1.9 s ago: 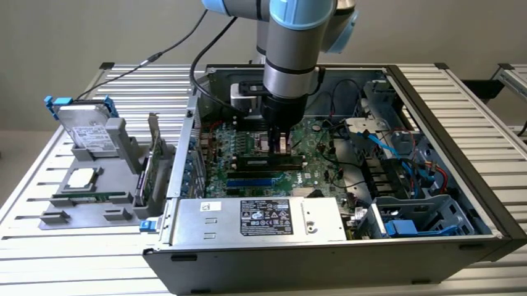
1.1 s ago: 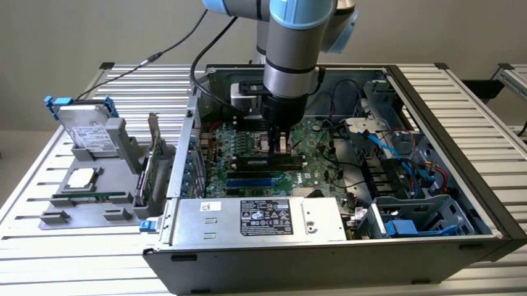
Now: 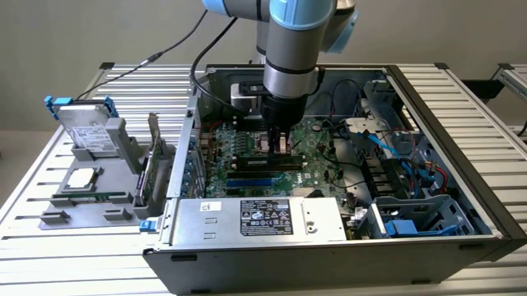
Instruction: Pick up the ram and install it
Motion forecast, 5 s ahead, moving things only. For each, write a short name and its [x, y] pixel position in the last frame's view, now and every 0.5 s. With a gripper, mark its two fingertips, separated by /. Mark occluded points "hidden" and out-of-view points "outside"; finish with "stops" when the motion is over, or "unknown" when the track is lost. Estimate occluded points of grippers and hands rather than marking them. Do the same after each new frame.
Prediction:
gripper: [273, 161]/[273, 163] [272, 161]/[273, 163] [272, 161]/[272, 163] [272, 161]/[272, 163] [272, 161]/[272, 163] [272, 162]/[272, 163] [272, 161]/[272, 164] [271, 157]/[273, 167] [271, 154]/[273, 166] [271, 150]/[273, 162] [271, 146]/[273, 158]

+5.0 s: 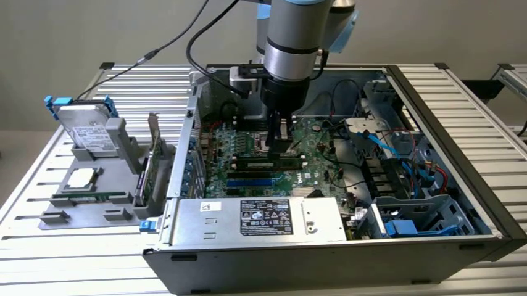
gripper: [271, 146]/[273, 158] [271, 149]/[272, 155] [272, 152]/[272, 152] [272, 152]/[272, 152] [272, 152]/[272, 152] [278, 152]/[278, 152] [288, 152]/[288, 152] [288, 154]/[288, 154] [288, 156]/[288, 156] stops

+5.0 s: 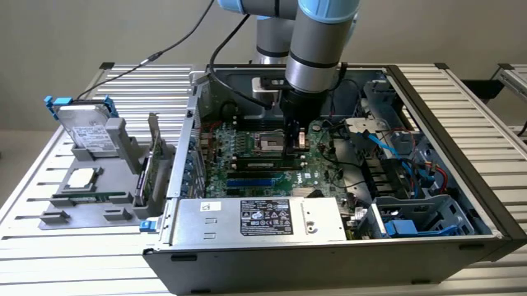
gripper: [287, 159]/[287, 159] [287, 159]/[287, 159] [286, 158]/[286, 158] [283, 156]/[283, 156] [276, 156]/[277, 156] [270, 157]/[270, 157] [263, 157]/[263, 157] stops

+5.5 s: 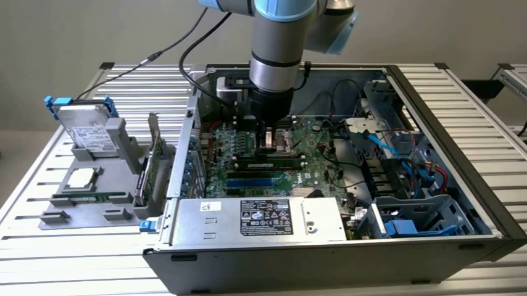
gripper: [260, 159]/[260, 159] [260, 156]/[260, 156] [265, 155]/[265, 155] [271, 155]/[271, 155] [276, 155]/[276, 155] stops

